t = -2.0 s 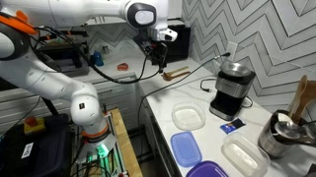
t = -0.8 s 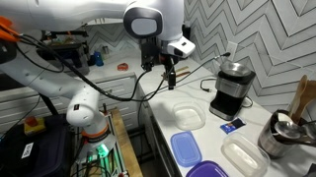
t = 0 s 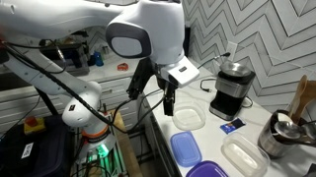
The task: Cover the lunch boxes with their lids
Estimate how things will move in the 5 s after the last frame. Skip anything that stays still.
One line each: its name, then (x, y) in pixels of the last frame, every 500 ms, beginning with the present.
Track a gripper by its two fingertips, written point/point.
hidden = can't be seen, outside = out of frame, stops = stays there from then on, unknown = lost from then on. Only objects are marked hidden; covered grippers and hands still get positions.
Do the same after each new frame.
gripper: (171, 116)/(172, 97) (174, 138)/(182, 116) (171, 168)/(186, 145) outside/(181, 168) outside/(184, 170) outside/(184, 170) outside outside/(194, 175) outside outside outside

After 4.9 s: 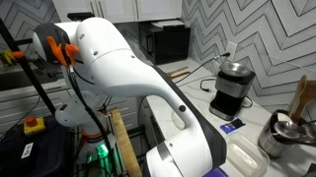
purple square lid: (209, 175) (210, 175) (211, 175) (210, 172) hidden (194, 136) (191, 121) (189, 114) stops
gripper: outside outside outside outside (188, 170)/(189, 168) (190, 139)/(190, 138) (189, 126)/(189, 125) (187, 122)/(187, 121) stops

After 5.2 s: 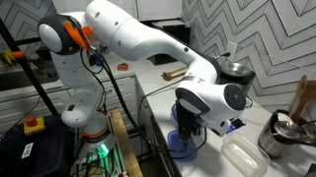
gripper: (187, 125)/(187, 124) (188, 125)/(187, 124) (188, 125)/(188, 123) (189, 122)/(189, 121) (189, 121)/(189, 120) (189, 121)/(189, 120) (188, 121)/(188, 120) (188, 121)/(188, 120) (189, 124)/(188, 117) (191, 131)/(189, 114) (184, 152)/(185, 131)

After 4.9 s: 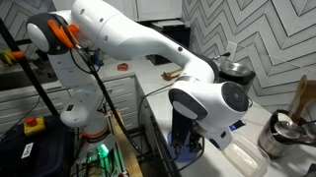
gripper: (188, 146)/(188, 125) (170, 161)/(175, 139) (172, 168)/(176, 146) (176, 164)/(179, 150) (177, 162)/(179, 153) (177, 159)/(177, 158) (177, 162)/(177, 160) (182, 163)/(182, 161) (184, 164)/(185, 161) (193, 168)/(193, 166) (212, 174)/(211, 171)

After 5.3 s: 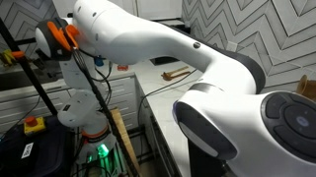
gripper: (222, 175)/(221, 173) outside/(241, 174) (255, 174)/(253, 171) (261, 173)/(260, 171) (260, 170)/(258, 168) (254, 169)/(252, 166) (243, 165)/(242, 163) (235, 163)/(234, 161) (228, 154)/(227, 151) (230, 156)/(230, 153) (234, 161)/(234, 158)

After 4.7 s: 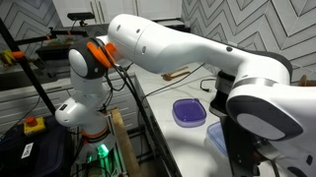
gripper: (232, 158)/(231, 156) (235, 161)/(235, 158) (236, 159)/(236, 157) (236, 160)/(235, 157) (235, 159)/(235, 156) (231, 155)/(231, 153) (226, 153)/(226, 151) (225, 158)/(224, 156) (226, 158)/(226, 155) (235, 161)/(235, 158) (235, 163)/(235, 160)

